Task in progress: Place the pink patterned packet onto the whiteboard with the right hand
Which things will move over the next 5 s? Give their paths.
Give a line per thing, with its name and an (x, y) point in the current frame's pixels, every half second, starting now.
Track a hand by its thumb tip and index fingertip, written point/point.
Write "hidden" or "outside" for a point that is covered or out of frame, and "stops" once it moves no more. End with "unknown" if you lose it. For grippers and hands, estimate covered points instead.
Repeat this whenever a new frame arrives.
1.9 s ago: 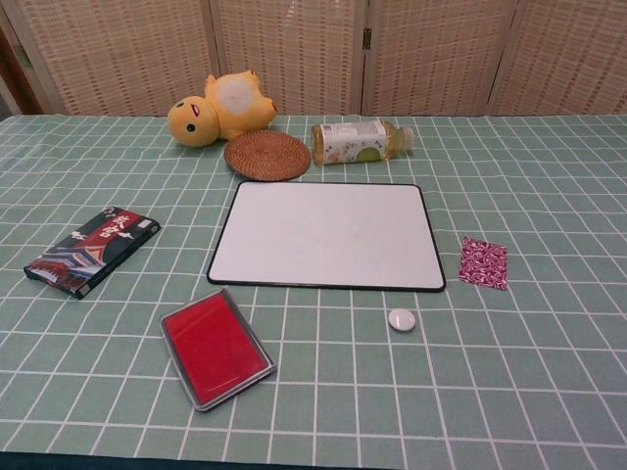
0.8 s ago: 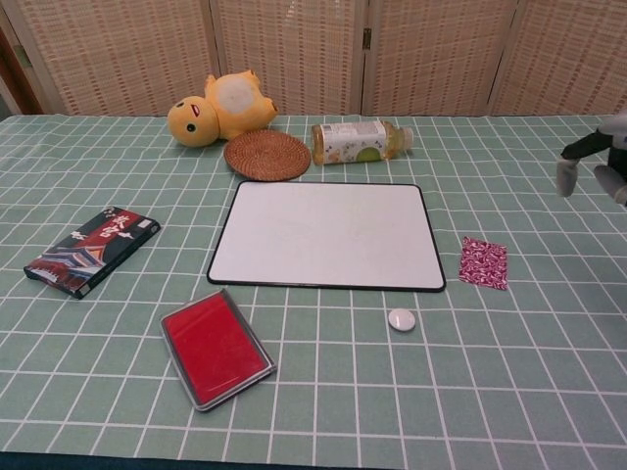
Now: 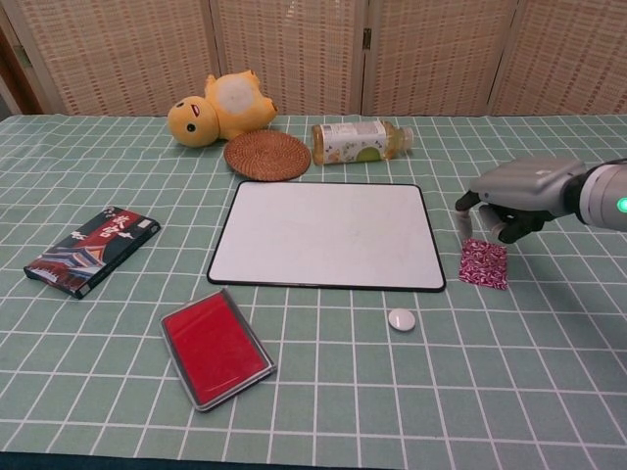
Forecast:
pink patterned packet: (483, 263) (484, 264) (488, 265) (502, 270) (502, 270) (502, 270) (502, 270) (504, 272) (505, 272) (506, 267) (483, 239)
right robot hand: (484, 210)/(466, 238) (476, 215)/(459, 241) (483, 218)/(466, 244) (514, 217)/(490, 235) (540, 280)/(483, 229) (532, 290)/(476, 242) (528, 288)/(479, 249) (527, 288)/(483, 255) (527, 288)/(486, 257) (529, 281)/(490, 251) (505, 251)/(476, 223)

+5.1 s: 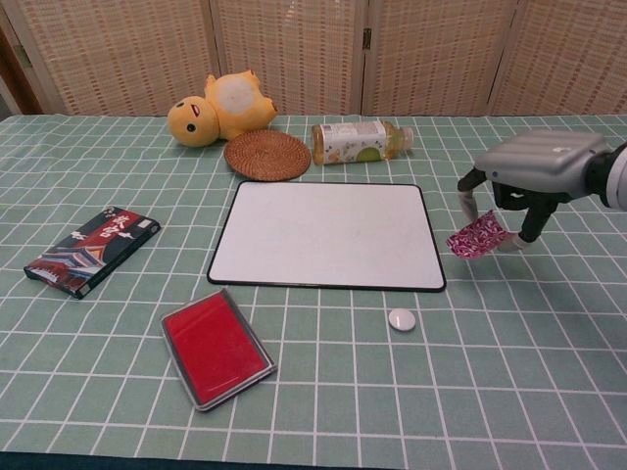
pink patterned packet: (479, 235) (390, 215) (355, 222) (357, 233) stops
round white magnet: (402, 319) (402, 319) (402, 319) (402, 319) (402, 319) (402, 319) (402, 319) (401, 308) (384, 252) (367, 226) (355, 227)
right robot hand: (502, 247)/(473, 218) (412, 227)/(388, 202) (374, 228)/(344, 195) (382, 233)/(342, 196) (420, 301)/(374, 271) (428, 328)/(384, 302) (425, 333)/(389, 311) (415, 319)/(388, 301) (396, 263)/(372, 243) (376, 235)/(358, 216) (376, 222)/(358, 203)

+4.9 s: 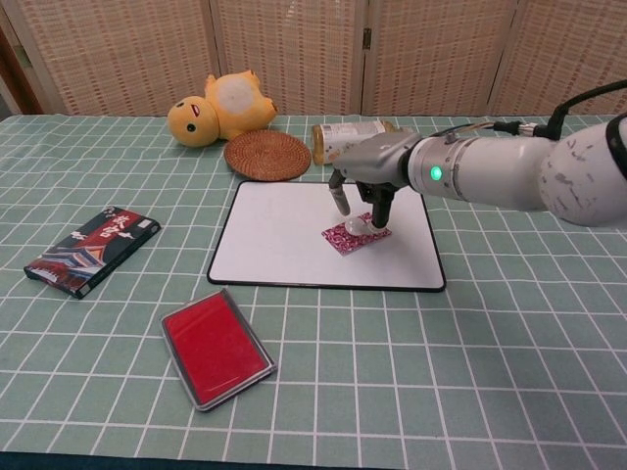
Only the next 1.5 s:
right robot hand: (362, 230)/(346, 212) (429, 189)/(405, 165) (468, 164)/(440, 137) outside

